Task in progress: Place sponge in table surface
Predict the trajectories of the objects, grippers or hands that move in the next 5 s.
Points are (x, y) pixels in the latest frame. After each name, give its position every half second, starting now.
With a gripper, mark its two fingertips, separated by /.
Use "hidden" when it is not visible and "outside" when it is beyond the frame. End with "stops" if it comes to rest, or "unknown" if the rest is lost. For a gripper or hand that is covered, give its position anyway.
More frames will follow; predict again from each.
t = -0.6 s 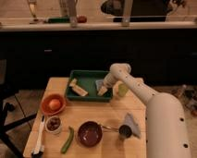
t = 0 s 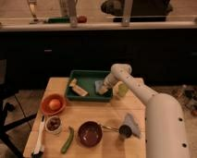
blue-grey sponge: (100, 86) (101, 86) (102, 86) (102, 86) (103, 86) (104, 86) (104, 86) (105, 86) (106, 86) (107, 87) (110, 89)
robot's right gripper: (99, 94)/(104, 85) (102, 90)/(103, 89) (103, 90)/(104, 89) (103, 88)/(103, 87) (102, 86)/(103, 86) (101, 87)/(102, 84) (102, 86)/(102, 84) (104, 86)/(104, 85) (107, 88)/(107, 86) (110, 90)/(111, 89) (117, 94)/(118, 93)

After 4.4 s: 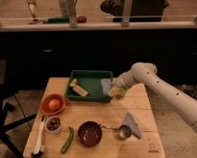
blue-grey sponge: (106, 86) (109, 89) (112, 91) (115, 93) (118, 95) (121, 98) (123, 100) (126, 102) (129, 105) (132, 107) (135, 109)
robot's right gripper: (110, 89)/(111, 88) (116, 93)/(117, 92) (120, 97)/(121, 96) (123, 100)/(124, 99) (129, 104)/(130, 103) (133, 106)/(134, 105) (135, 108)/(136, 107) (136, 109)/(137, 108) (137, 111)/(138, 110) (137, 113)/(139, 111) (138, 113)/(139, 112)

